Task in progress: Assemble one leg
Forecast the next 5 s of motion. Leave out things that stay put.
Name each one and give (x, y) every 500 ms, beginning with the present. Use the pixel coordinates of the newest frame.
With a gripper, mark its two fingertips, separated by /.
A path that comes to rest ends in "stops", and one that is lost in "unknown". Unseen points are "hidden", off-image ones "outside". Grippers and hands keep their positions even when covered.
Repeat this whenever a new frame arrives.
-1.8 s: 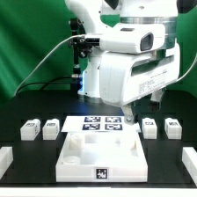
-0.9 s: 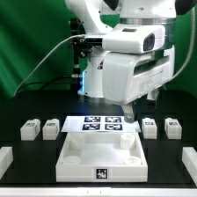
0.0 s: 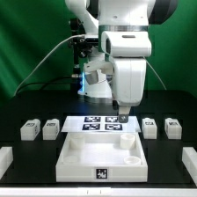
white square tabletop: (102, 157) (102, 157) (104, 158) (107, 159) (107, 160) (121, 164) (141, 169) (151, 171) stops
gripper: (122, 121)/(116, 110) (105, 139)/(102, 128) (102, 147)/(100, 135) (101, 142)/(101, 140) (101, 142)/(101, 141) (112, 144)/(111, 143) (137, 151)/(136, 150) (141, 153)/(141, 152) (142, 157)/(140, 148) (142, 161)/(139, 145) (142, 161)/(139, 145)

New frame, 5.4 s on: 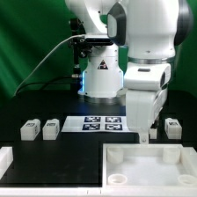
white table leg with tags: (173, 128) (173, 128) (173, 128) (173, 128) (173, 128) (173, 128) (174, 128) (176, 128) (177, 120) (178, 113) (178, 94)
gripper: (146, 143)/(152, 130) (149, 135)/(170, 126) (164, 130)/(192, 126) (168, 121)/(195, 120) (169, 123)/(195, 121) (166, 126)/(192, 125) (165, 129)/(190, 129) (172, 129)/(183, 129) (172, 129)/(183, 129) (172, 114)/(184, 113) (172, 90)/(186, 89)

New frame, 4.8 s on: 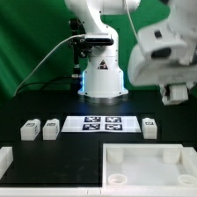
white table leg with tags: (175, 95) (177, 94) (171, 101) (173, 109) (174, 116) (179, 131) (184, 145) (189, 153) (189, 159) (189, 159) (184, 157)
gripper: (169, 91)/(183, 90) (172, 93)/(186, 91) (157, 87)/(174, 86) (157, 96)/(174, 95) (164, 112)/(182, 110) (168, 119)/(185, 117) (175, 142)/(192, 139) (181, 148)/outside (180, 154)/outside (181, 155)/outside (170, 157)/outside

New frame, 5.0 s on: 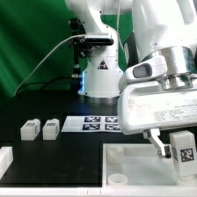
gripper: (170, 157)/outside (169, 158)/outside (165, 151)/outside (167, 136)/outside (170, 151)/outside (172, 152)/outside (178, 150)/(195, 147) (178, 151)/outside (185, 149)/outside (188, 150)/outside (175, 145)/outside

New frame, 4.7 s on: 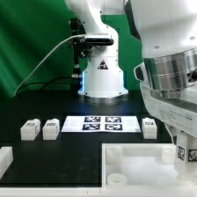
white table leg with tags: (188, 158) (188, 158) (188, 158) (190, 158) (191, 159) (192, 160) (192, 160) (191, 160) (189, 160) stops
gripper: (182, 147)/outside (174, 148)/outside (171, 153)/outside (181, 150)/outside (182, 153)/outside (194, 151)/outside (176, 149)/outside (164, 158)/outside (173, 157)/outside (178, 156)/(194, 161) (187, 156)/(192, 165)

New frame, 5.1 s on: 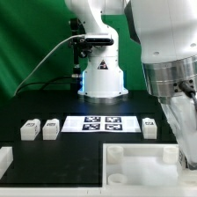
gripper: (187, 154)/(193, 166) (178, 151)/outside (170, 157)/outside (183, 155)/outside (187, 155)/outside (194, 155)/outside (184, 153)/outside (175, 157)/outside (175, 158)/outside (178, 156)/(195, 161) (184, 154)/(187, 161)

